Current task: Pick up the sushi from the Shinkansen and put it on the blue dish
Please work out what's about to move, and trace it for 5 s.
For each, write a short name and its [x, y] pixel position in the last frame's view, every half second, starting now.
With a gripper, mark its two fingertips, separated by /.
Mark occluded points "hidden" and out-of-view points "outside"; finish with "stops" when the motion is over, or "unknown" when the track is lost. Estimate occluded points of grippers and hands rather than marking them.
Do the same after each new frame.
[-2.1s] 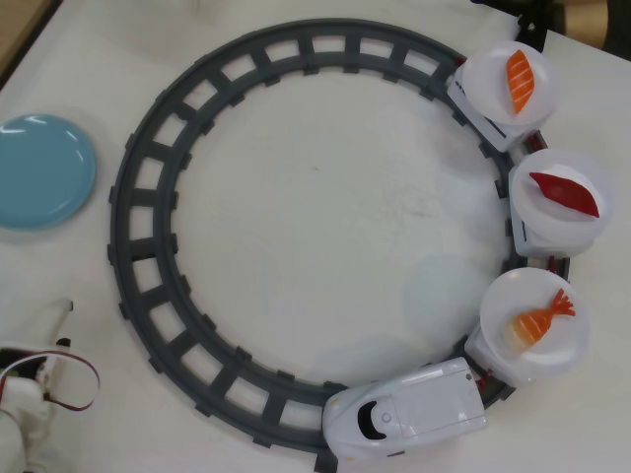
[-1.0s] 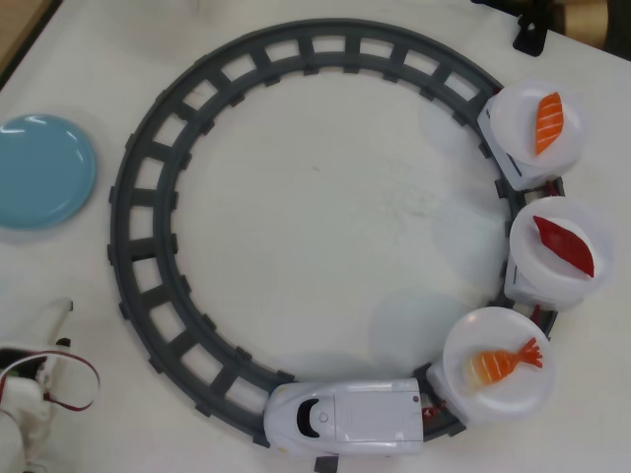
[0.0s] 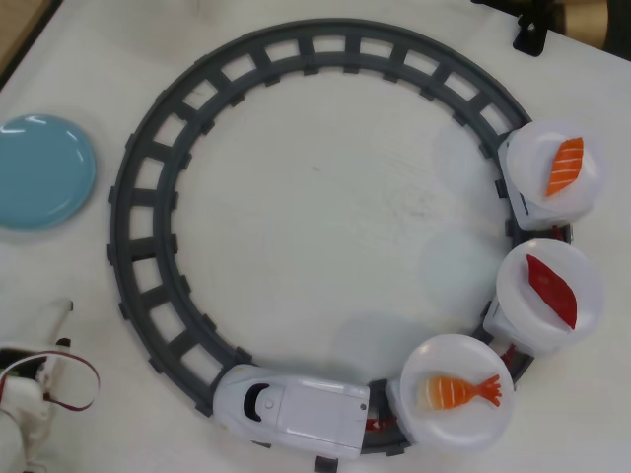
orange salmon sushi: [565, 167] [569, 189] [572, 212] [570, 237] [566, 261] [558, 283] [549, 305] [537, 327] [521, 347] [503, 365] [483, 381]
red tuna sushi: [552, 291] [541, 311] [528, 332] [510, 352] [491, 370] [469, 383] [446, 396] [421, 405] [394, 411] [366, 412] [335, 411]
shrimp sushi: [456, 392] [433, 401] [406, 408] [378, 413] [350, 414] [322, 411] [295, 407] [269, 399] [244, 388] [221, 373] [198, 355]
white toy Shinkansen engine: [292, 412] [269, 405] [245, 393] [222, 379] [202, 363] [187, 344] [172, 325] [160, 306] [151, 283] [144, 259] [139, 236]
train car with white plate: [455, 393] [432, 401] [405, 410] [378, 415] [350, 417] [323, 414] [296, 411] [270, 403] [246, 392] [224, 378] [202, 361]
train car with white plate: [547, 296] [537, 315] [522, 336] [506, 356] [488, 372] [467, 385] [445, 398] [420, 406] [395, 412] [367, 415] [339, 415]
train car with white plate: [553, 172] [559, 192] [562, 214] [562, 238] [558, 262] [551, 284] [543, 305] [531, 326] [517, 345] [500, 362] [480, 377]
white robot gripper: [70, 304]/[64, 342] [70, 304]/[64, 342] [70, 304]/[64, 342] [70, 303]/[64, 342] [70, 303]/[64, 341] [70, 303]/[64, 341] [70, 303]/[64, 341] [96, 301]/[86, 338] [134, 295]/[118, 330] outside [495, 446]/[475, 471]

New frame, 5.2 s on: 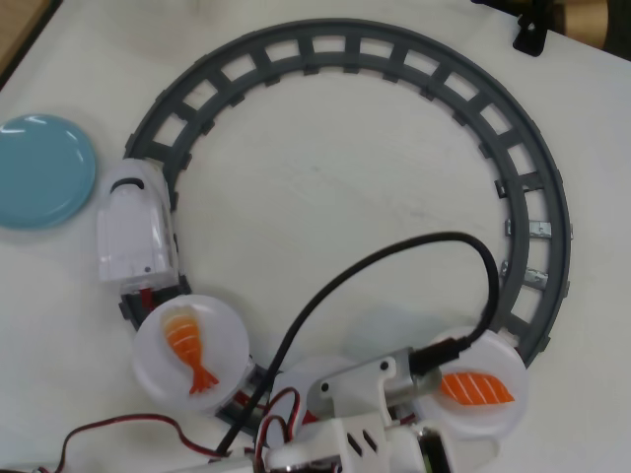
orange salmon sushi: [473, 388] [451, 400] [426, 411] [398, 420] [376, 418] [264, 298] [35, 221] [2, 186] [5, 165] [14, 167] [13, 160]
red tuna sushi: [321, 410] [292, 406] [262, 399] [244, 386] [220, 371] [199, 354] [180, 334] [164, 312] [150, 289] [140, 266] [133, 242]
shrimp sushi: [187, 347] [169, 327] [155, 304] [143, 281] [134, 257] [131, 232] [128, 206] [129, 183] [132, 159] [138, 136] [148, 114]
white toy Shinkansen engine: [137, 225] [135, 202] [137, 180] [141, 160] [150, 141] [160, 123] [172, 106] [187, 91] [204, 76] [222, 64] [242, 54]
train car with white plate: [192, 353] [175, 333] [159, 313] [147, 292] [138, 268] [132, 244] [129, 220] [130, 196] [132, 173] [139, 151] [149, 132]
train car with white plate: [325, 415] [296, 410] [270, 402] [247, 392] [222, 377] [201, 361] [182, 343] [166, 322] [152, 300] [141, 278] [133, 255]
train car with white plate: [470, 384] [448, 396] [423, 406] [396, 413] [368, 416] [339, 416] [310, 412] [283, 405] [257, 397] [233, 383] [210, 369]
white robot gripper: [495, 446]/[475, 471] [434, 372]/[439, 457] [399, 388]/[406, 455] [388, 396]/[383, 449] [364, 396]/[357, 436] [240, 273]/[231, 312] outside outside outside outside outside

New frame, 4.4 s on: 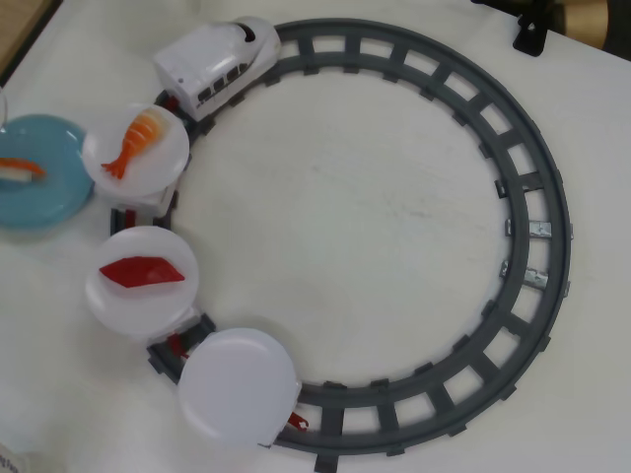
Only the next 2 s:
red tuna sushi: [142, 272] [135, 248] [130, 224] [129, 200] [130, 177]
shrimp sushi: [136, 142] [145, 120] [156, 100] [169, 81] [183, 64]
white toy Shinkansen engine: [217, 67] [237, 56] [257, 46] [279, 38] [300, 31]
train car with white plate: [136, 157] [146, 137] [158, 118] [171, 99] [186, 82]
train car with white plate: [143, 284] [135, 261] [130, 237] [129, 213] [129, 189]
train car with white plate: [239, 387] [216, 372] [196, 357] [177, 337] [161, 317]
white robot gripper: outside outside outside [17, 239]/[29, 288] [29, 260]/[37, 310]

